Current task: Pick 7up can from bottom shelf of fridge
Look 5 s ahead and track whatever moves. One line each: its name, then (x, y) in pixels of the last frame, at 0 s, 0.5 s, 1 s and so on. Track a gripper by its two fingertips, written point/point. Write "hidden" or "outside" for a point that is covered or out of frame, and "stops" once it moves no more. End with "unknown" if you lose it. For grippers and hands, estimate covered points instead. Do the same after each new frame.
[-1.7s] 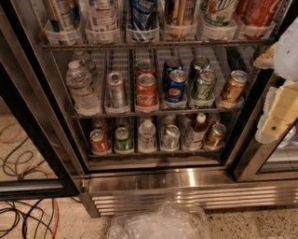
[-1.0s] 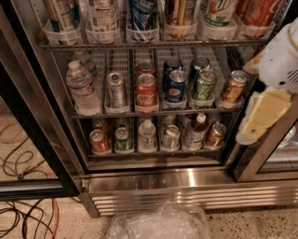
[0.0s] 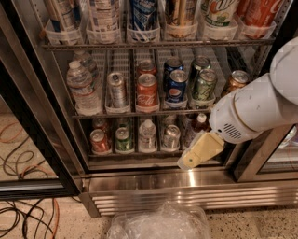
robot gripper with yellow fingers: (181, 167)/(210, 109) (174, 167)/(206, 112) (151, 182)/(189, 139) (127, 194)/(173, 163) (118, 188)/(169, 158) (119, 187)/(170, 158) (118, 188)/(169, 165) (118, 190)/(167, 172) (120, 186)/(169, 171) (122, 183)/(172, 170) (129, 173)/(178, 163)

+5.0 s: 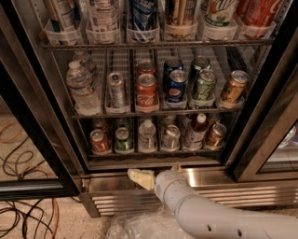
robot gripper with yellow fingers: (129, 173)/(178, 163) (133, 165)/(183, 157) (136, 158)/(180, 153) (140, 152)/(177, 150) (148, 148)/(177, 147) (151, 152)/(180, 152) (151, 153)/(180, 152) (150, 151)/(179, 149) (152, 148)/(179, 147) (154, 145)/(180, 145) (155, 142)/(180, 142)

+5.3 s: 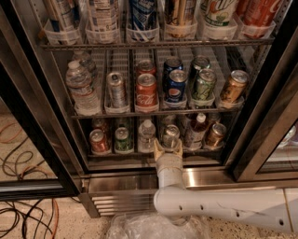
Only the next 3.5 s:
silver-green 7up can: (170, 137) (170, 137) (170, 137) (170, 137) (170, 138) (174, 138) (176, 138) (179, 138)
robot gripper with yellow fingers: (156, 140)/(180, 140) (157, 138)/(180, 138) (158, 136)/(180, 137) (159, 135)/(180, 136) (160, 135)/(180, 136) (163, 134)/(185, 135) (163, 135)/(188, 137) (166, 137)/(192, 138)

